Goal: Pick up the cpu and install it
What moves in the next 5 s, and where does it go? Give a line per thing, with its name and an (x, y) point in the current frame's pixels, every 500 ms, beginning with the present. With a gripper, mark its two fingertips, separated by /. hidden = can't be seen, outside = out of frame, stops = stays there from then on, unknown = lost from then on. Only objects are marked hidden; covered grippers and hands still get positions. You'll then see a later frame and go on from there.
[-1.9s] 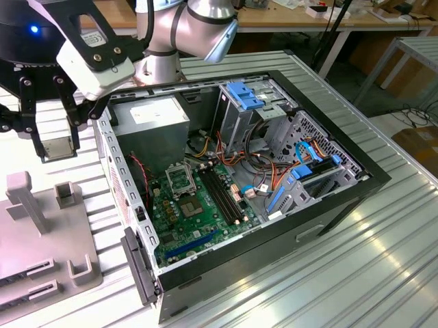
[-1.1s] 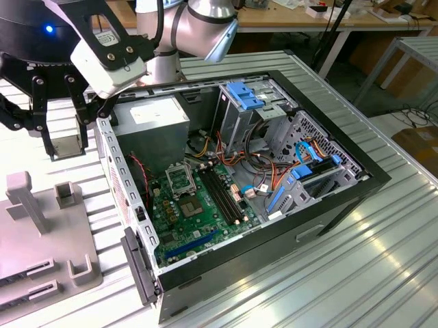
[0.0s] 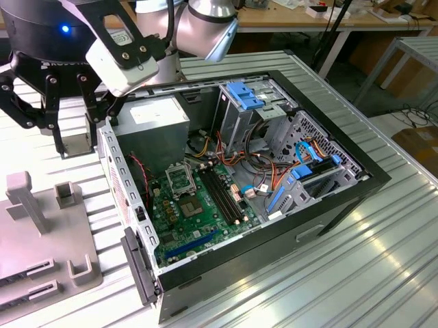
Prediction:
square silver CPU chip: (76, 145) (81, 144) (86, 143) (93, 142) (99, 141) (104, 140) (110, 139) (115, 138) (120, 137) (125, 136) (130, 135)
gripper: (90, 141)/(62, 146) (95, 140)/(67, 145) (98, 139)/(71, 144) (105, 138)/(79, 143) (111, 137)/(85, 142) (117, 136)/(92, 141) (122, 135)/(97, 140) (126, 135)/(101, 139) (131, 134)/(107, 138) (135, 133)/(111, 137) (139, 132)/(116, 136)

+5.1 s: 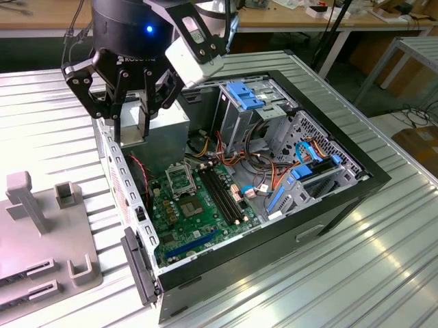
square silver CPU chip: (131, 135) (134, 135) (138, 134) (142, 134) (147, 133) (152, 132) (156, 131) (159, 131) (163, 130) (166, 130) (169, 129)
gripper: (141, 132)/(117, 136) (145, 131)/(122, 135) (149, 131)/(126, 135) (153, 130)/(130, 134) (157, 129)/(134, 133) (161, 129)/(139, 133) (166, 128)/(144, 132) (170, 127)/(149, 131) (173, 127)/(152, 131) (175, 126)/(154, 130) (179, 126)/(158, 130)

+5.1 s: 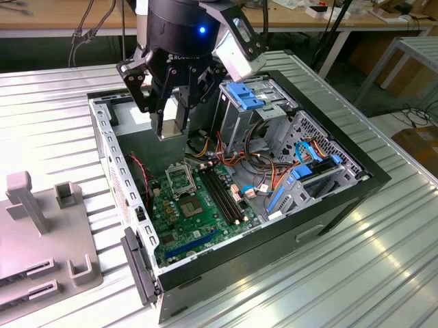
square silver CPU chip: (170, 129) (173, 129) (177, 128) (177, 129) (178, 130) (179, 131) (179, 132) (179, 139) (179, 146) stops
gripper: (179, 126)/(159, 130) (182, 126)/(162, 130) (185, 126)/(165, 130) (187, 126)/(167, 130) (187, 126)/(167, 130) (187, 126)/(167, 130) (187, 128)/(168, 132) (188, 132)/(168, 137) (187, 144)/(168, 149) stops

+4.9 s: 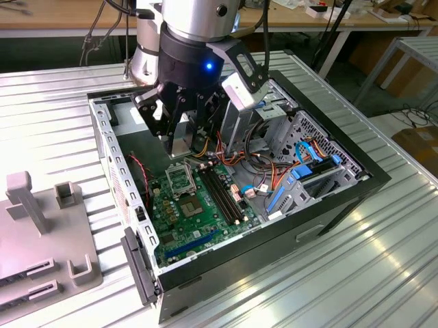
square silver CPU chip: (179, 148) (182, 150) (186, 152) (191, 155) (196, 159) (197, 162) (196, 166) (195, 169) (194, 174) (194, 179) (193, 181)
gripper: (187, 144)/(168, 149) (188, 145)/(169, 150) (195, 148)/(177, 152) (202, 150)/(185, 155) (204, 155)/(187, 159) (203, 159)/(187, 163) (202, 162)/(186, 167) (202, 167)/(186, 172) (202, 172)/(186, 177) (201, 175)/(185, 180) (200, 179)/(185, 184)

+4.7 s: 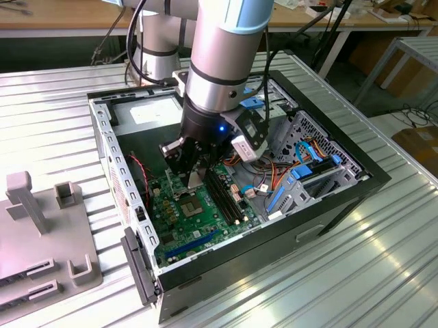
square silver CPU chip: (194, 180) (193, 181) (193, 182) (193, 184) (193, 188) (193, 192) (193, 196) (192, 200) (192, 202) stops
gripper: (200, 177)/(185, 182) (200, 179)/(184, 184) (200, 179)/(184, 184) (200, 181)/(185, 186) (199, 185)/(184, 190) (200, 190)/(185, 194) (199, 193)/(185, 198) (199, 196)/(184, 201) (198, 200)/(183, 205) stops

